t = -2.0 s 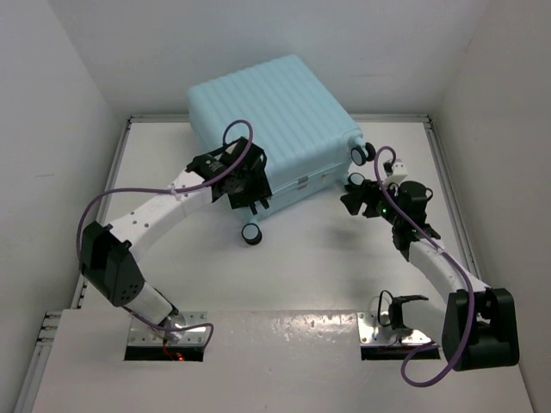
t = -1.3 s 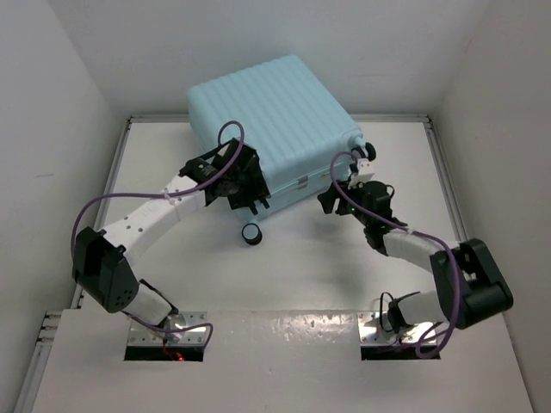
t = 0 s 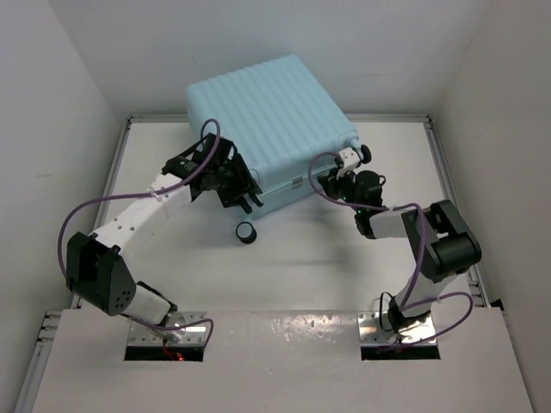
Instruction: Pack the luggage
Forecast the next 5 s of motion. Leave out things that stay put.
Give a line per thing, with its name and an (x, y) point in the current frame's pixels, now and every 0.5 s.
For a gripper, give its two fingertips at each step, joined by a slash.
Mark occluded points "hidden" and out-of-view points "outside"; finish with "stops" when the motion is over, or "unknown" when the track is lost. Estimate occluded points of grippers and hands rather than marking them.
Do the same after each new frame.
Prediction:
light blue hard-shell suitcase: (273, 136) (265, 135) (255, 133) (243, 130) (240, 129) (236, 128) (233, 128) (230, 129) (224, 132) stops
robot's left gripper: (244, 199)/(258, 189) (231, 194)/(243, 185) (206, 186)/(219, 179) (179, 178)/(192, 173) (172, 175)/(186, 170) (168, 171)/(182, 167) (171, 173)/(197, 169) (159, 140)/(190, 141) (208, 164)/(234, 179) (233, 186)/(259, 201) (241, 185)/(268, 195)
robot's right gripper: (321, 178)/(321, 177) (345, 171)/(345, 171) (337, 161)/(338, 161) (317, 144)/(318, 144) (307, 115)/(308, 115) (307, 119)/(311, 118) (308, 144)/(310, 145) (286, 202)/(288, 203) (259, 242)/(263, 242) (314, 208)/(320, 209) (329, 201)/(335, 202)

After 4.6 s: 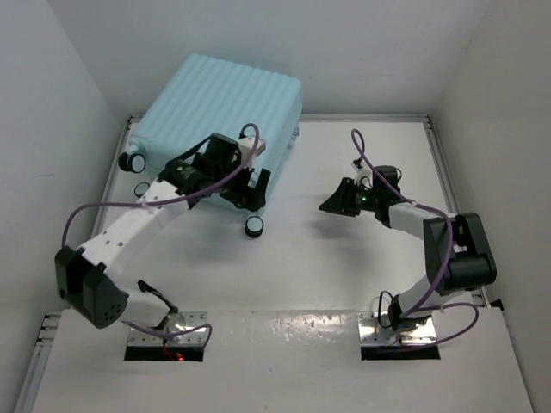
light blue hard-shell suitcase: (218, 134) (221, 133) (227, 136) (253, 158) (269, 174) (269, 170) (267, 165) (264, 158) (260, 150) (255, 140) (250, 127)
robot's left gripper: (238, 189)/(264, 203) (247, 184)/(265, 190) (264, 186)/(278, 193) (271, 230)/(281, 248) (224, 234)/(229, 249) (221, 230)/(227, 243) (217, 225)/(223, 237) (210, 218)/(218, 229) (183, 201)/(196, 210) (179, 162)/(192, 168) (165, 156)/(179, 160)
robot's right gripper: (319, 207)/(325, 209) (331, 203)/(337, 204) (343, 204)/(348, 206) (359, 211)/(365, 211) (349, 219)/(357, 215) (334, 219)/(342, 214) (330, 208)/(335, 205) (333, 205)/(334, 204) (348, 192)/(348, 192) (338, 162)/(338, 161) (322, 122)/(323, 122)

